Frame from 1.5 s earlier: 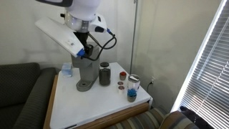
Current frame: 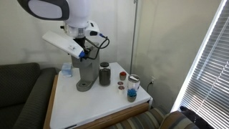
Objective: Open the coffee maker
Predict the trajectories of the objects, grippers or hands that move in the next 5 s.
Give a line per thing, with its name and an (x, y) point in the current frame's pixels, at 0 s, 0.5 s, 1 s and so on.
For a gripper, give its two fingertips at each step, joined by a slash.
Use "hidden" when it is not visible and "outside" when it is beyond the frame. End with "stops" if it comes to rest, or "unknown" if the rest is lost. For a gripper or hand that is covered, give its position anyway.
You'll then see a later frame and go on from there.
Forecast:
gripper: (82, 60)/(70, 54) (76, 60)/(72, 58) (74, 59)/(74, 59) (76, 58)/(76, 58) (76, 58)/(76, 58) (76, 57)/(76, 57) (75, 50)/(75, 49) (74, 48)/(74, 48) (75, 47)/(75, 47) (76, 45)/(75, 45) (77, 40)/(76, 40)

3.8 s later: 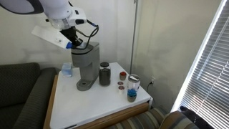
gripper: (75, 48)/(74, 48) (75, 46)/(75, 46) (76, 42)/(76, 42) (77, 39)/(77, 39) (80, 33)/(80, 33) (86, 34)/(86, 34) (84, 47)/(84, 47) (75, 49)/(75, 49) (76, 49)/(76, 49) (77, 48)/(77, 48) (78, 44)/(78, 44)

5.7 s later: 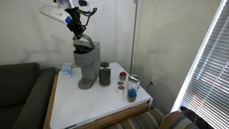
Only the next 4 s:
gripper: (79, 38)/(79, 38) (81, 35)/(81, 35) (82, 33)/(82, 33) (83, 33)/(83, 33) (83, 33)/(83, 33) (83, 29)/(83, 29) (85, 28)/(85, 28) (90, 26)/(88, 26) (89, 23)/(81, 19)

